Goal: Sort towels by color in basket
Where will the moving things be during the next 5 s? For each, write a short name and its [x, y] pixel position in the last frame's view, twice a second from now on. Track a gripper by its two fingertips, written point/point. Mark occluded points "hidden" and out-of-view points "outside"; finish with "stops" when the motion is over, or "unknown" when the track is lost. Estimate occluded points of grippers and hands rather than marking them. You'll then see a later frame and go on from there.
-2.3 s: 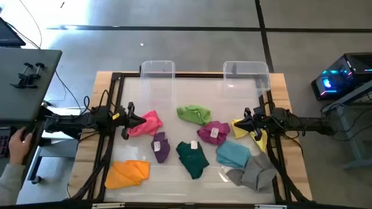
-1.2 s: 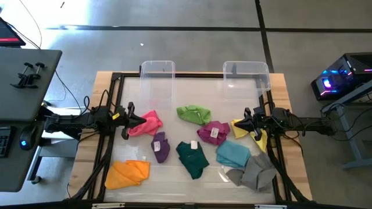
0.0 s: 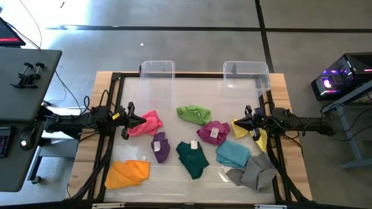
yellow towel: [251, 131] [251, 131] [251, 131] [251, 131] [251, 131] [251, 131] [251, 131] [252, 132] [253, 124] [253, 100] [254, 77]
robot's left gripper: [146, 121]/[146, 121] [146, 121]/[146, 121] [146, 121]/[146, 121] [146, 120]/[146, 120] [146, 120]/[146, 120] [144, 118]/[144, 118] [142, 116]/[142, 116] [141, 115]/[141, 115] stops
robot's right gripper: [234, 122]/[234, 122] [236, 106]/[236, 106] [231, 111]/[231, 111] [230, 114]/[230, 114] [234, 117]/[235, 116] [239, 124]/[243, 119] [238, 129]/[239, 126] [238, 127]/[238, 127] [233, 118]/[233, 118] [240, 85]/[240, 85] [260, 63]/[260, 63]

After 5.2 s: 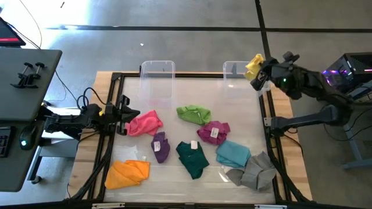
yellow towel: [255, 68] [249, 73] [243, 78] [237, 82] stops
light blue towel: [233, 154] [233, 154] [233, 154] [233, 154] [233, 154] [233, 154] [233, 154] [233, 154] [232, 154] [232, 154] [228, 145]
robot's right gripper: [259, 62]/[259, 62] [248, 61]/[248, 61] [246, 71]/[247, 70] [246, 73]/[250, 71] [242, 81]/[245, 78] [220, 108]/[222, 103] [210, 134]/[210, 129] [215, 141]/[215, 134] [228, 158]/[227, 148] [235, 157]/[236, 149] [232, 153]/[233, 150]

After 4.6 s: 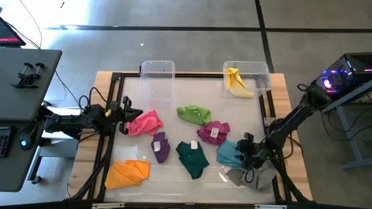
light blue towel: [231, 154] [227, 142] [221, 128] [217, 113] [224, 94] [231, 75] [238, 70] [242, 80] [244, 83] stops
magenta towel: [213, 132] [211, 133] [209, 135] stops
robot's right gripper: [235, 156]/[236, 149] [231, 152]/[231, 150] [218, 152]/[218, 151] [222, 111]/[223, 111] [250, 72]/[251, 72] [257, 58]/[258, 57] [243, 74]/[243, 73] [243, 78]/[245, 76] [248, 76]/[253, 71] [235, 77]/[239, 73] [209, 113]/[210, 108]

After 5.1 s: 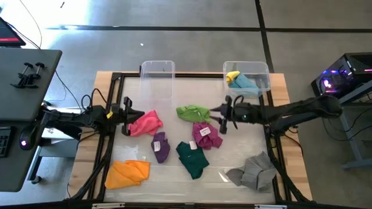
dark green towel: [192, 158] [192, 158] [192, 158] [192, 158] [192, 158] [195, 159] [196, 159] [180, 116] [163, 74] [159, 76] [159, 85]
robot's left gripper: [145, 113]/[145, 113] [150, 123]/[150, 123] [154, 131]/[154, 131] [179, 130]/[178, 135] [187, 147]/[182, 155] [188, 148]/[182, 155] [187, 150]/[187, 150] [187, 131]/[187, 131] [147, 70]/[147, 70] [148, 71]/[150, 73] [147, 72]/[152, 77]
robot's right gripper: [209, 116]/[210, 111] [203, 126]/[205, 121] [201, 127]/[202, 121] [201, 126]/[202, 121] [201, 126]/[202, 121] [201, 124]/[203, 119] [201, 124]/[203, 119] [207, 126]/[209, 121] stops

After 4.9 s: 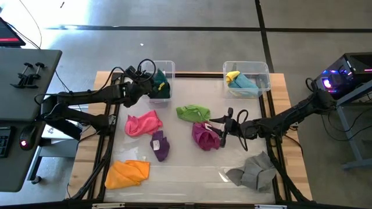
light green towel: [194, 114] [194, 114] [194, 114] [194, 114] [194, 114] [193, 114] [197, 108] [215, 90] [238, 72] [243, 74] [244, 78]
robot's left gripper: [146, 71]/[151, 76] [169, 91]/[172, 97] [184, 112]/[184, 120] [187, 117]/[187, 125] [182, 107]/[184, 114] [179, 107]/[181, 114] [179, 110]/[181, 117] stops
robot's right gripper: [207, 126]/[209, 121] [208, 125]/[210, 119] [208, 126]/[210, 120] [206, 119]/[208, 114] [195, 115]/[198, 108] [193, 116]/[196, 109] [194, 113]/[194, 113] [224, 85]/[224, 85] [247, 68]/[248, 68] [249, 68]/[251, 65] [244, 75]/[248, 71]

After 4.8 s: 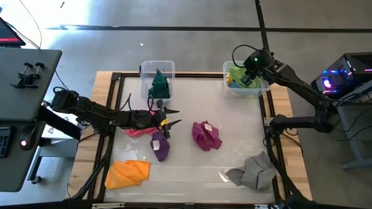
magenta towel: [206, 136] [206, 136] [206, 136] [202, 134] [198, 132] [194, 130] [188, 127] [185, 126] [185, 126] [173, 106] [153, 73]
robot's left gripper: [180, 112]/[181, 119] [180, 112]/[182, 119] [180, 112]/[182, 119] [180, 111]/[182, 118] [184, 119]/[184, 127] [185, 122]/[185, 129] [187, 125]/[185, 132] [189, 124]/[187, 133] [188, 130]/[188, 130] [176, 110]/[176, 110] [151, 73]/[152, 74]
robot's right gripper: [248, 70]/[252, 65] [245, 76]/[249, 73] [215, 93]/[217, 88] [205, 132]/[206, 126] [206, 140]/[206, 135] [194, 132]/[194, 132] [186, 127]/[186, 127] [186, 130]/[186, 130] [186, 128]/[186, 125] [195, 120]/[196, 116] [200, 118]/[202, 115]

